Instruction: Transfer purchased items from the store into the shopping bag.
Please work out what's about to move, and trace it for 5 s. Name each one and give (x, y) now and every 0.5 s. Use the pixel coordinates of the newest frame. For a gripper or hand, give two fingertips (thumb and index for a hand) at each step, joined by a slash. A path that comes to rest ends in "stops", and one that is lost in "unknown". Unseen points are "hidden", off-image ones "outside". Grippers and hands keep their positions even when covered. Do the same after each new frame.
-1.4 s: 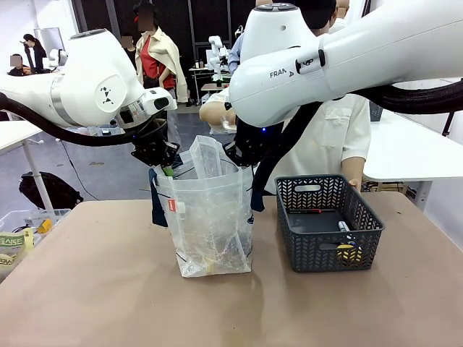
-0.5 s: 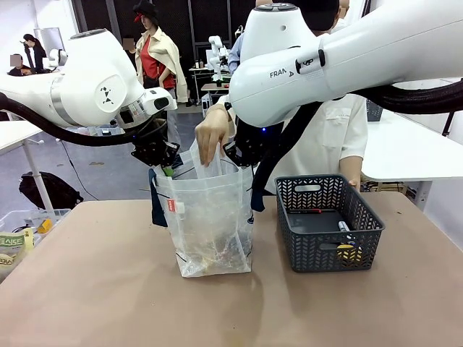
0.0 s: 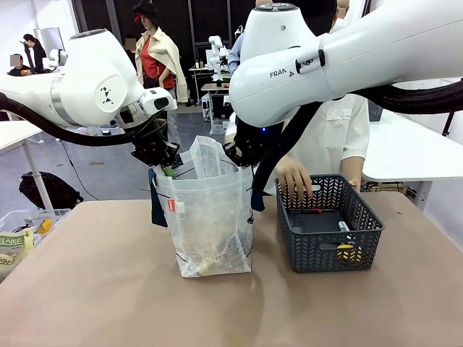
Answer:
yellow-handled tool: (346, 251) (343, 249) (340, 248) (337, 247) (317, 237) (301, 229) (306, 214) (292, 157) (216, 138) hidden hidden
white marker with blue cap: (347, 233) (333, 232) (320, 231) (307, 230) hidden hidden (299, 215) (288, 168) (210, 153) hidden hidden
hand on the left: (311, 192)/(302, 200) (318, 208)/(315, 214) (326, 224)/(327, 229) (333, 239)/(340, 244) (317, 233)/(318, 239) (306, 228)/(304, 234) (313, 211)/(317, 218) (302, 157)/(306, 164) (219, 139)/(205, 150) (243, 154)/(232, 169) (267, 169)/(258, 187)

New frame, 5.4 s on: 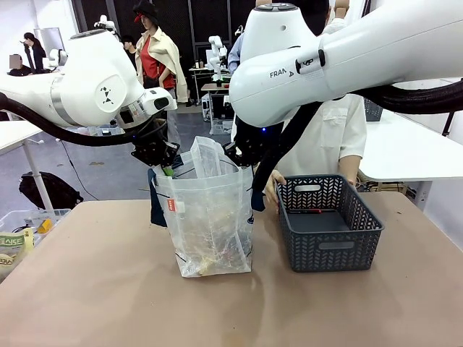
dark gray plastic basket: (328, 223) (326, 206) (321, 199) (316, 207) (314, 212) stops
red and black pen: (305, 211) (305, 197) (300, 191) (295, 198) (294, 202) (296, 200) hidden (207, 153) hidden hidden hidden
hand on the left: (285, 183)/(277, 203) (278, 178)/(279, 196) (272, 179)/(276, 196) (266, 182)/(269, 198) (287, 193)/(285, 202) (304, 198)/(299, 204) (263, 159)/(260, 166) (218, 144)/(207, 148) (227, 158)/(219, 165) (249, 177)/(247, 189) (267, 192)/(269, 208)
hand on the right: (347, 181)/(355, 192) (334, 160)/(346, 170) (322, 153)/(334, 161) (318, 162)/(331, 169) (319, 168)/(332, 174) stops
robot's left gripper: (170, 175)/(170, 175) (170, 175)/(170, 175) (170, 175)/(170, 175) (170, 175)/(170, 175) (170, 175)/(170, 175) (170, 175)/(170, 175) (170, 175)/(170, 175) (170, 175)/(170, 175) (170, 175)/(170, 175) (171, 175)/(171, 175) (191, 182)/(191, 182)
robot's right gripper: (246, 175)/(246, 175) (246, 175)/(246, 175) (246, 175)/(246, 175) (246, 175)/(246, 175) (246, 175)/(246, 175) (246, 175)/(246, 175) (246, 175)/(246, 175) (246, 175)/(246, 175) (246, 175)/(246, 175) (246, 175)/(245, 175) (236, 183)/(235, 183)

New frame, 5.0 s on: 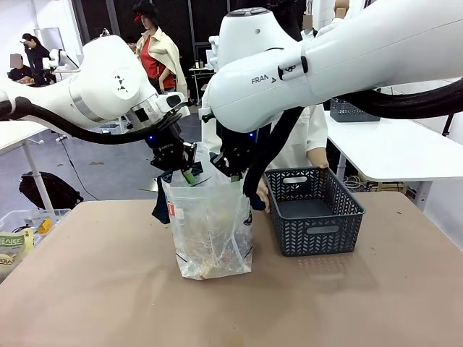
translucent shopping bag with navy handles: (208, 218) (210, 221) (211, 225) stops
dark gray plastic basket: (314, 212) (327, 180) (340, 150) (361, 137) (395, 138) (408, 140) stops
hand on the left: (267, 192)/(269, 208) (279, 159)/(284, 172) (294, 132)/(303, 141) (322, 124)/(338, 132) (363, 127)/(386, 135) (380, 129)/(404, 137) (388, 131)/(412, 140) (378, 148)/(399, 154) (384, 153)/(397, 159) stops
hand on the right: (320, 166)/(328, 174) (322, 146)/(330, 149) (324, 128)/(332, 126) (330, 120)/(338, 118) (355, 118)/(363, 125) (366, 119)/(373, 127) (373, 120)/(378, 129) (367, 124)/(373, 134) stops
robot's left gripper: (191, 182)/(191, 182) (191, 179)/(191, 179) (196, 181)/(196, 181) (201, 180)/(201, 180) (209, 177)/(200, 184) (216, 168)/(205, 180) (219, 169)/(209, 181) (221, 170)/(211, 182) (222, 171)/(214, 183) (223, 168)/(216, 181) (221, 166)/(215, 179)
robot's right gripper: (236, 183)/(235, 183) (231, 190)/(231, 190) (220, 204)/(220, 205) (217, 208)/(216, 209) (213, 208)/(212, 208) (211, 208)/(210, 208) (208, 209)/(207, 210) (201, 210)/(200, 210) (198, 211)/(198, 211) stops

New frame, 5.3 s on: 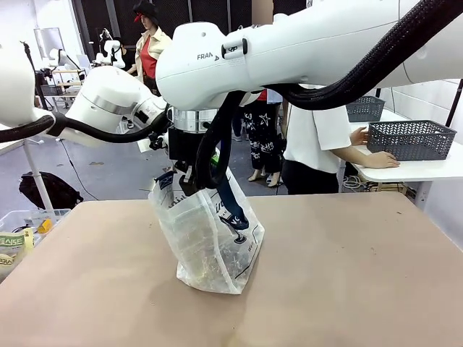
translucent shopping bag with navy handles: (211, 228) (211, 228) (211, 228) (211, 228) (211, 228) (211, 228) (211, 228) (211, 228) (210, 227) (209, 226) (178, 208)
dark gray plastic basket: (357, 109) (357, 109) (357, 110) (363, 112) (372, 115) (380, 120) (385, 126) stops
hand on the right: (365, 128)/(372, 134) (359, 108)/(366, 114) (351, 106)/(355, 108) (352, 107)/(357, 112) (360, 107)/(364, 114) (367, 108)/(372, 115) (372, 113)/(380, 118) (378, 113)/(384, 112) (370, 123)/(375, 118) (352, 142)/(357, 139) (352, 142)/(357, 139)
robot's left gripper: (222, 167)/(215, 179) (227, 175)/(218, 185) (225, 181)/(224, 182) (224, 181)/(223, 182) (224, 182)/(223, 183) (222, 182)/(221, 182) (221, 181)/(221, 181) (220, 178)/(219, 178) (222, 181)/(221, 182) (214, 173)/(214, 173) (176, 147)/(175, 148)
robot's right gripper: (197, 209)/(196, 209) (197, 209)/(196, 209) (197, 209)/(197, 209) (196, 208)/(195, 208) (197, 189)/(190, 195) (225, 155)/(201, 167) (331, 96)/(296, 100) (423, 111)/(383, 109) (440, 151)/(401, 143) (443, 142)/(403, 135) (443, 143)/(403, 136)

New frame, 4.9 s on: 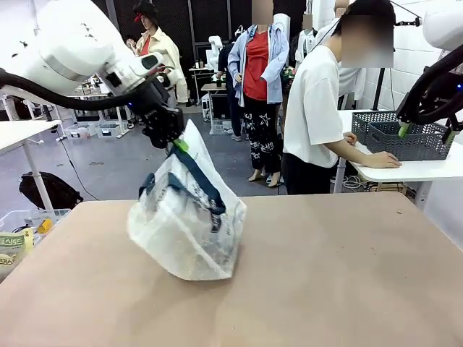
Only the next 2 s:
translucent shopping bag with navy handles: (189, 212) (137, 191) (115, 189) (101, 192) (90, 194)
robot's left gripper: (184, 150)/(183, 151) (135, 131)/(134, 132) (86, 135)/(85, 135) (84, 142)/(81, 143) (95, 120)/(76, 125)

